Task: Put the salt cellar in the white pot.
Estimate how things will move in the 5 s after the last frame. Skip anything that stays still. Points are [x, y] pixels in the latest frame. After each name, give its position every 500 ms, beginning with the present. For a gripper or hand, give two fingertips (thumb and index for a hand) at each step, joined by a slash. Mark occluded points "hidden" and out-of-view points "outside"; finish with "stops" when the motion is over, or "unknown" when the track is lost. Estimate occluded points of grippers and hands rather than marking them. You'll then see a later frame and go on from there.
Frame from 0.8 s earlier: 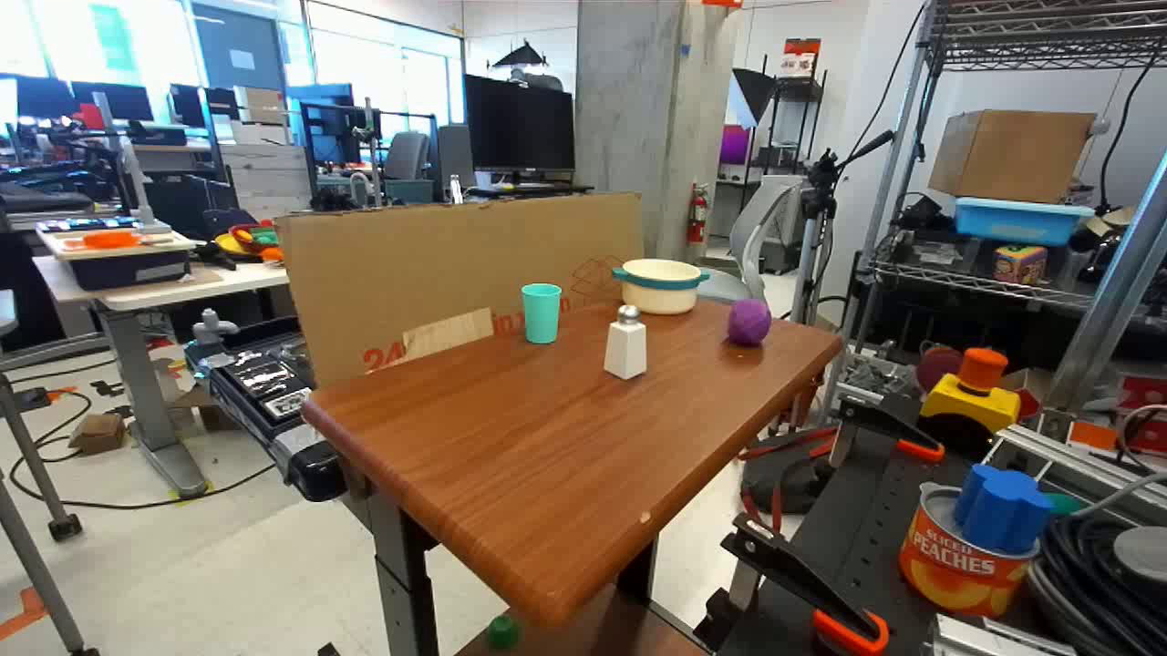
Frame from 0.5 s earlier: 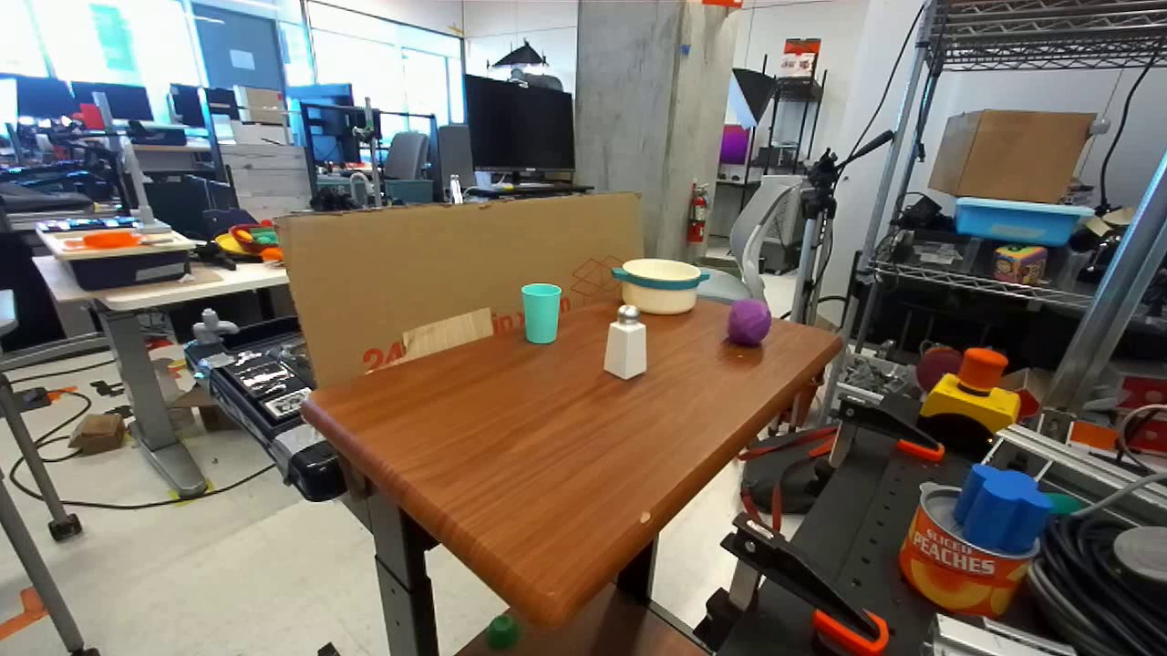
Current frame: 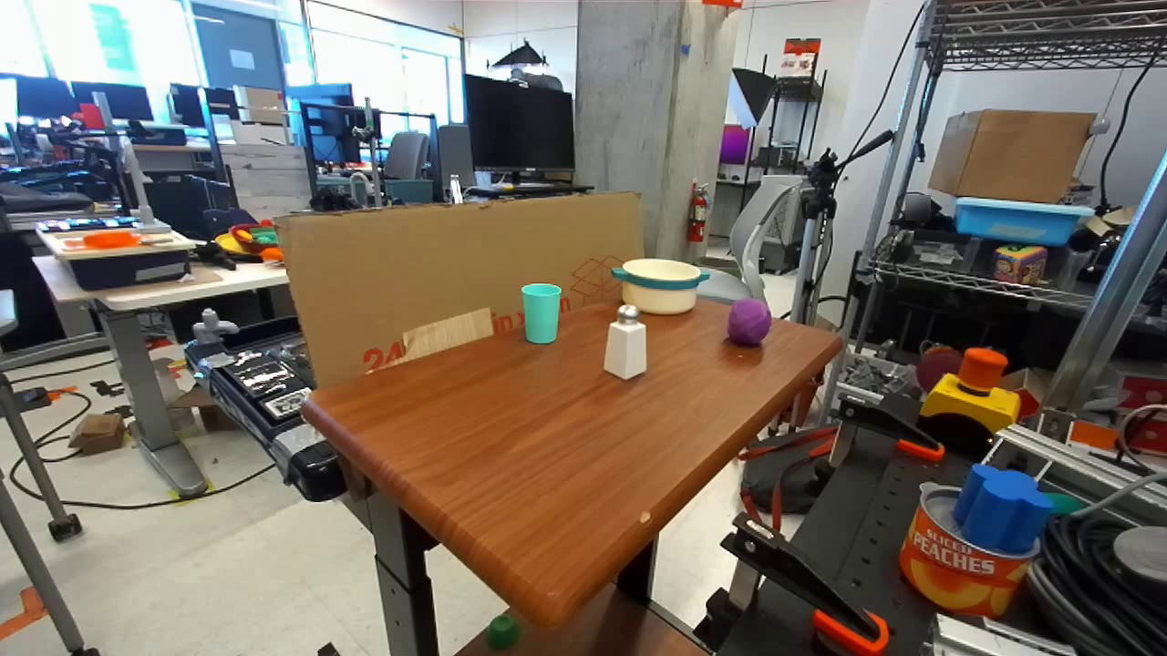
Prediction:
white salt shaker: [625, 344] [625, 344] [625, 344] [625, 344] [625, 344] [625, 344] [629, 287] [653, 215] [683, 168] [685, 210] [671, 242]
human hand: outside outside outside outside outside outside outside outside [1102, 229]/[1081, 239] [1085, 270]/[1065, 275] [1084, 303]/[1063, 304]
gripper: outside [838, 119]/[809, 99] [724, 234]/[675, 240] [682, 268]/[626, 280] [657, 293]/[598, 309] [639, 324]/[605, 337] [634, 300]/[613, 307] [665, 174]/[646, 176] [695, 157]/[676, 159] [695, 202]/[678, 207] [679, 232]/[662, 236]

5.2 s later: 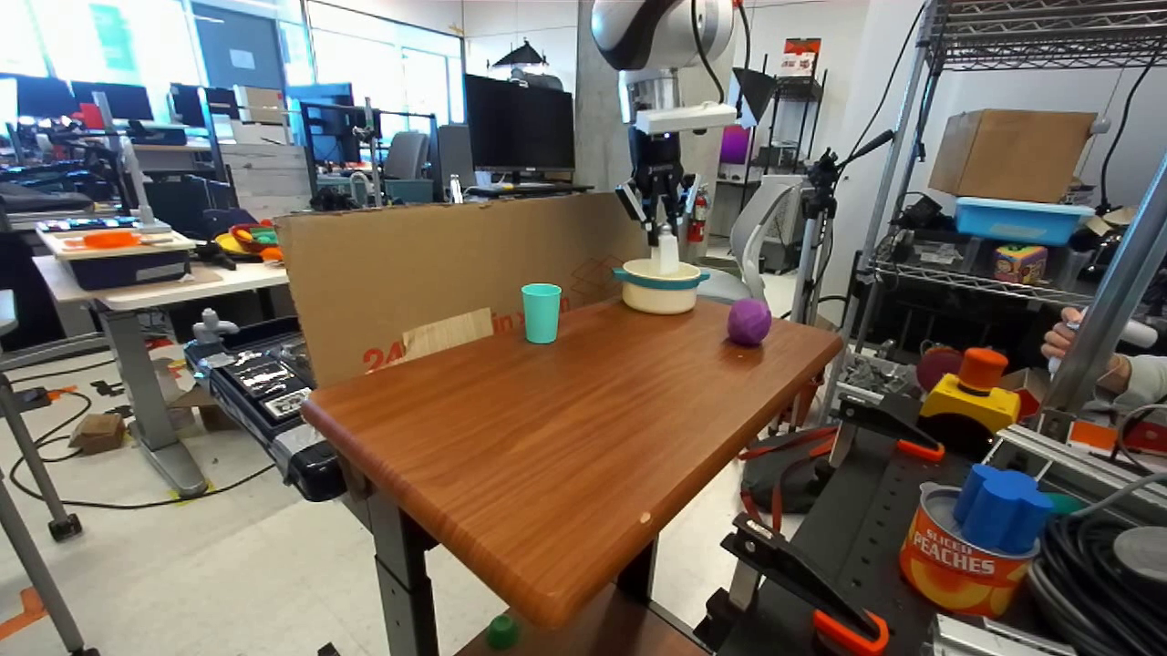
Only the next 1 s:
white salt shaker: [664, 253] [655, 274] [648, 278]
gripper: [673, 242]/[656, 246] [661, 267]/[645, 270] [664, 248]/[628, 255]

